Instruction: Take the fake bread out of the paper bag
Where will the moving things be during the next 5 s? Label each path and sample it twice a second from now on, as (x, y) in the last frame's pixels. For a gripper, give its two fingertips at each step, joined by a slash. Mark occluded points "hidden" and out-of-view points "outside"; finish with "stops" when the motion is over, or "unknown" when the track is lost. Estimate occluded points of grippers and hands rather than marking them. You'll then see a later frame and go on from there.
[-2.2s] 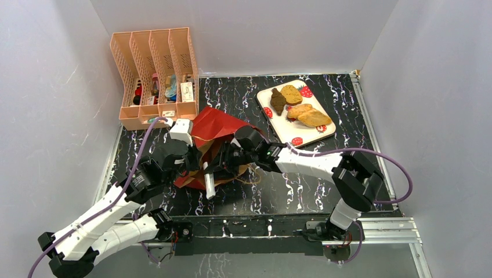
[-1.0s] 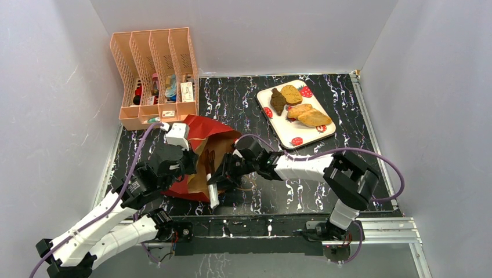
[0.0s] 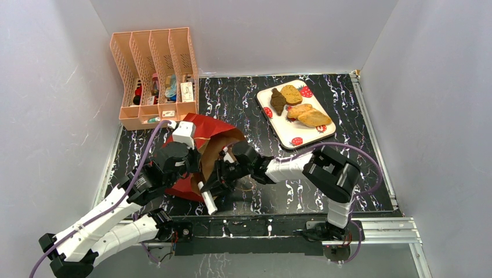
red paper bag: (201, 157) (202, 157) (202, 157) (201, 157) (198, 156) (197, 156) (197, 155) (202, 153) (208, 151) stops
white-handled tongs: (204, 190) (202, 186) (200, 183) (197, 180) (194, 178) (193, 176) (192, 175) (199, 173) (205, 170) (210, 170) (209, 170)
robot's right gripper: (201, 193)/(204, 196) (196, 190)/(198, 193) (198, 184)/(200, 187) (197, 182)/(198, 185) (192, 179)/(193, 183) (189, 177)/(190, 181) (190, 177)/(191, 180) (201, 175)/(202, 178) (205, 171)/(207, 174) (210, 176)/(212, 179) (209, 176)/(211, 181)

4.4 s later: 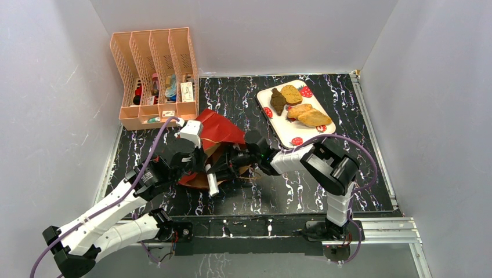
red paper bag: (212, 150) (209, 151) (206, 152) (205, 152) (202, 151) (207, 148) (213, 144) (219, 140) (222, 136) (222, 129) (223, 127)
white-handled tongs: (210, 170) (209, 170) (208, 170) (208, 168) (203, 167) (209, 166) (216, 165) (224, 165) (229, 165) (230, 166) (235, 164)
robot's left gripper: (206, 155)/(206, 155) (207, 157)/(207, 157) (210, 159)/(210, 159) (211, 160)/(211, 160) (211, 160)/(211, 160) (205, 159)/(205, 159) (204, 159)/(204, 159) (209, 156)/(209, 156) (214, 153)/(214, 153) (219, 140)/(219, 140) (215, 138)/(216, 138)
robot's right gripper: (208, 174)/(209, 177) (210, 176)/(212, 180) (208, 173)/(209, 178) (205, 170)/(208, 176) (199, 169)/(202, 174) (201, 172)/(202, 174) (213, 174)/(215, 177) (221, 169)/(223, 172) (226, 168)/(228, 170) (224, 173)/(226, 175) (229, 171)/(232, 173)

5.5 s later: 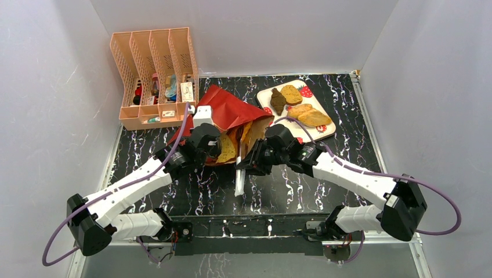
red paper bag: (224, 126) (224, 127) (224, 129) (220, 136) (215, 144) (212, 148) stops
white-handled tongs: (241, 163) (244, 158) (247, 157) (250, 156) (254, 156) (259, 152) (269, 133) (290, 112) stops
long orange bread: (244, 134) (247, 131) (248, 131) (249, 131) (250, 132) (254, 127) (268, 108) (295, 95) (294, 99) (293, 103) (292, 105)
yellow bread slice: (224, 149) (230, 146) (232, 147) (229, 152) (226, 158) (224, 162) (220, 165) stops
robot's right gripper: (238, 169)/(241, 171) (242, 162)/(245, 164) (244, 164)/(247, 165) (246, 165)/(249, 166) (252, 167)/(255, 169) (256, 162)/(259, 164) (267, 137)/(270, 139) (286, 120)/(288, 122) (289, 119)/(290, 122) (289, 119)/(291, 123) (291, 116)/(294, 120)

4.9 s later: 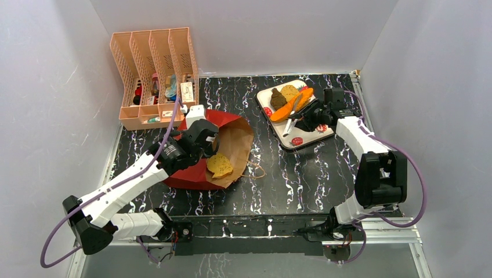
white-handled tongs: (293, 114) (294, 114) (296, 112) (299, 113) (272, 137) (262, 162) (258, 173) (254, 180) (250, 186) (248, 185) (245, 184)
robot's left gripper: (208, 147)/(209, 147) (209, 147)/(209, 147) (207, 148)/(208, 148) (208, 149)/(209, 149) (210, 149)/(211, 149) (212, 149)/(212, 149) (214, 149)/(214, 149) (215, 150)/(215, 150) (217, 150)/(218, 150) stops
robot's right gripper: (290, 118)/(292, 122) (292, 117)/(294, 122) (294, 116)/(297, 120) (295, 118)/(298, 122) (265, 145)/(268, 147) (261, 173)/(265, 175) (259, 182)/(262, 184) (255, 187)/(259, 190) (254, 190)/(258, 194) (250, 189)/(254, 193) (247, 189)/(251, 193)

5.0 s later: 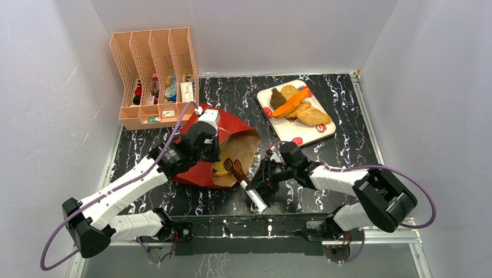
white-handled tongs: (245, 184) (245, 183) (244, 179) (243, 178) (241, 179) (239, 181) (239, 182) (238, 179) (239, 175) (243, 173) (251, 168)
yellow bread slice: (221, 165) (220, 166) (220, 164) (220, 164) (220, 164) (220, 164) (220, 164) (219, 161) (221, 156) (224, 153) (234, 141)
robot's left gripper: (220, 152)/(220, 152) (218, 153)/(218, 153) (217, 153)/(217, 153) (218, 152)/(218, 152) (220, 152)/(220, 152) (222, 151)/(222, 151) (220, 151)/(220, 151) (210, 153)/(211, 153) (208, 155)/(209, 155) (207, 154)/(207, 154) (204, 147)/(204, 147)
robot's right gripper: (246, 190)/(249, 193) (246, 187)/(248, 190) (245, 183)/(247, 186) (244, 183)/(246, 186) (241, 185)/(244, 188) (240, 187)/(243, 191) (240, 188)/(241, 190) (239, 183)/(240, 185) (240, 181)/(241, 183) (243, 178)/(244, 181) (256, 171)/(257, 174)

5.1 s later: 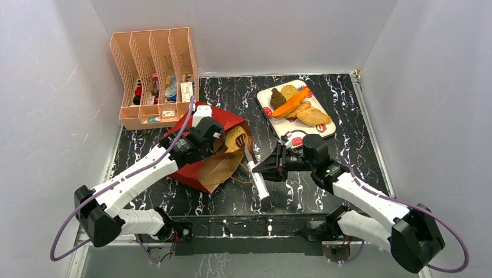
white-handled tongs: (253, 167) (262, 164) (272, 155) (284, 141) (288, 139) (293, 141) (294, 148) (294, 152) (296, 151) stops
yellow bread slice: (236, 139) (251, 137) (264, 128) (279, 117) (286, 116) (293, 119) (292, 126) stops
robot's left gripper: (204, 147)/(205, 147) (200, 148)/(201, 148) (198, 149)/(199, 148) (196, 150)/(197, 150) (196, 150)/(197, 150) (196, 150)/(197, 150) (196, 151)/(197, 150) (195, 151)/(196, 151) (194, 152)/(195, 152) (192, 148)/(193, 148) (189, 146)/(190, 146)
robot's right gripper: (253, 172)/(254, 175) (263, 171)/(264, 173) (271, 160)/(272, 163) (282, 144)/(282, 147) (286, 143)/(286, 145) (291, 147)/(291, 149) (292, 152)/(293, 157) (292, 155)/(292, 161) (293, 154)/(294, 160) stops

